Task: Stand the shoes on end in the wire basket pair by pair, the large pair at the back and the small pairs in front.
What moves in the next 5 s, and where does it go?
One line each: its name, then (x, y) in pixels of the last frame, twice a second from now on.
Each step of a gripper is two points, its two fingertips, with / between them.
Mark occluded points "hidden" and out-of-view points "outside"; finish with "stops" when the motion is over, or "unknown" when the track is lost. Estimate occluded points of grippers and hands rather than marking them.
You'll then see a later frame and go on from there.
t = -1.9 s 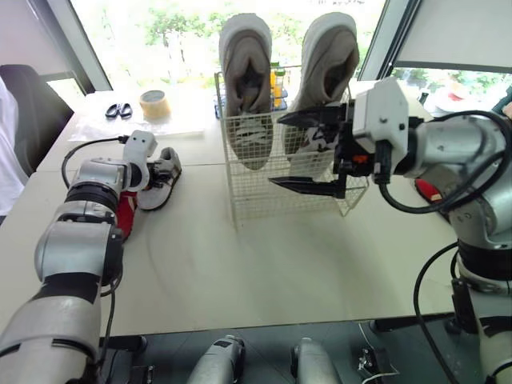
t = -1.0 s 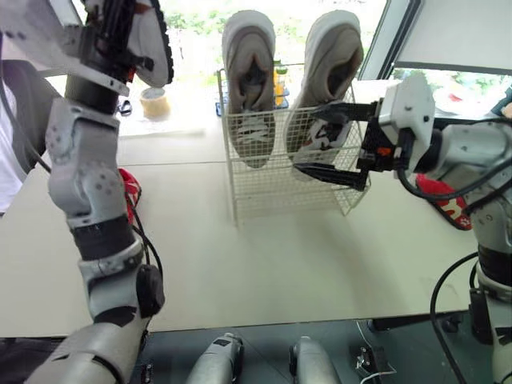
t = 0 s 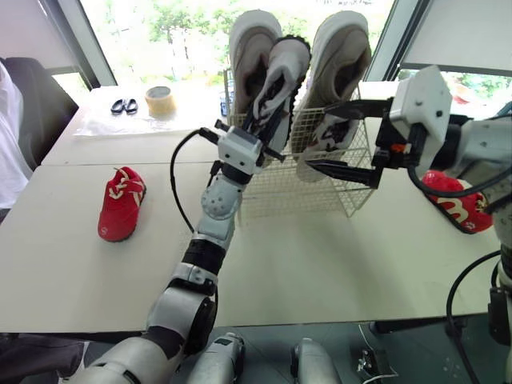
small white sneaker: (277, 96) (278, 112) (270, 136) (263, 143) (260, 144) (255, 144) stops
small red shoe: (454, 202) (464, 207) (463, 208) (457, 204) (456, 202) (451, 199) (449, 197) (441, 159) (423, 70) (338, 84) (275, 126)
left gripper: (259, 101)/(282, 107) (262, 102)/(293, 113) (256, 108)/(297, 128) (236, 115)/(268, 140) (221, 124)/(240, 152) (239, 155)/(247, 186) (243, 155)/(253, 186) (237, 139)/(248, 163) (227, 111)/(232, 120) (223, 104)/(227, 107) (224, 120)/(230, 121)
right gripper: (323, 110)/(305, 162) (326, 111)/(308, 164) (327, 109)/(308, 163) (354, 103)/(331, 151) (427, 133)/(402, 157) (482, 192)/(460, 196) (489, 200)/(460, 209) (474, 165)/(452, 177) (453, 79)/(435, 94) (382, 82)/(368, 102) (329, 113)/(318, 137)

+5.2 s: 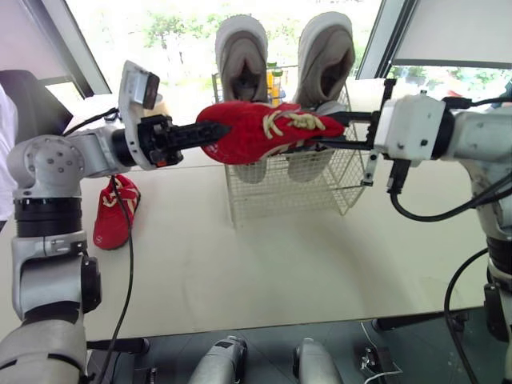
small red shoe: (268, 132) (269, 89) (275, 86) (282, 84) (318, 126) (331, 154) (329, 168) (321, 175) (307, 176) stops
left gripper: (225, 128)/(231, 129) (223, 110)/(227, 104) (234, 110)/(238, 104) (244, 111)/(250, 105) (226, 149)/(233, 157) (221, 157)/(229, 168) (222, 152)/(231, 165) (218, 151)/(228, 164) (210, 151)/(221, 163) (190, 156)/(204, 174) (188, 159)/(203, 176)
right gripper: (322, 117)/(312, 142) (356, 129)/(345, 144) (339, 94)/(329, 102) (322, 58)/(313, 60) (341, 95)/(334, 111) (349, 122)/(346, 144) (344, 141)/(336, 170) (348, 141)/(337, 177) (357, 129)/(344, 171) (316, 130)/(301, 179) (297, 143)/(279, 184)

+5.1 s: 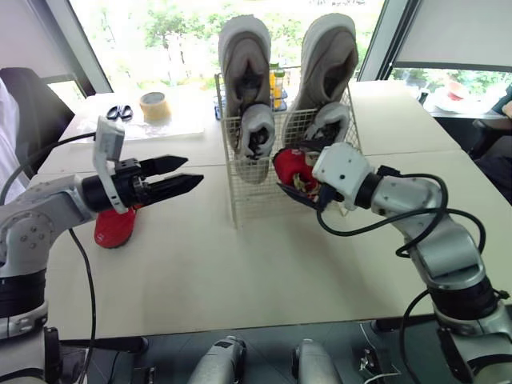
small red shoe: (306, 177) (317, 171) (336, 165) (347, 166) (344, 170) stops
small red shoe: (118, 211) (119, 210) (120, 209) (123, 207) (120, 209) (120, 209) (119, 210) (118, 210) (119, 210) (124, 208) (147, 125)
left gripper: (189, 159)/(204, 177) (199, 161)/(213, 178) (208, 160)/(222, 178) (210, 160)/(223, 177) (210, 160)/(224, 177) (206, 160)/(220, 177) (151, 165)/(161, 175) (97, 170)/(102, 174) (108, 187)/(111, 193) (121, 195)/(122, 201) (135, 111)/(140, 119)
right gripper: (295, 144)/(277, 183) (319, 146)/(304, 170) (350, 147)/(338, 156) (370, 150)/(354, 150) (376, 162)/(352, 167) (396, 143)/(350, 158) (354, 132)/(324, 163) (313, 122)/(297, 168) (318, 124)/(299, 170) (326, 125)/(305, 170) (333, 123)/(311, 168)

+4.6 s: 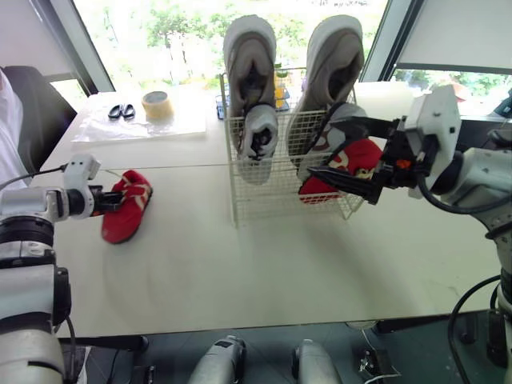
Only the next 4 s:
small red shoe: (126, 207) (153, 105) (190, 76) (236, 96) (266, 117) (274, 144) (277, 168) (275, 173) (272, 179)
left gripper: (124, 194)/(124, 200) (138, 90)/(143, 98) (170, 61)/(178, 70) (212, 82)/(223, 90) (242, 107)/(255, 113) (255, 138)/(266, 143) (250, 161)/(263, 170) (218, 171)/(237, 187) (187, 181)/(210, 205)
right gripper: (329, 124)/(306, 169) (334, 122)/(312, 168) (337, 123)/(314, 169) (338, 126)/(316, 171) (339, 129)/(317, 173) (339, 134)/(316, 176) (342, 139)/(319, 180) (351, 140)/(327, 179) (361, 140)/(335, 177)

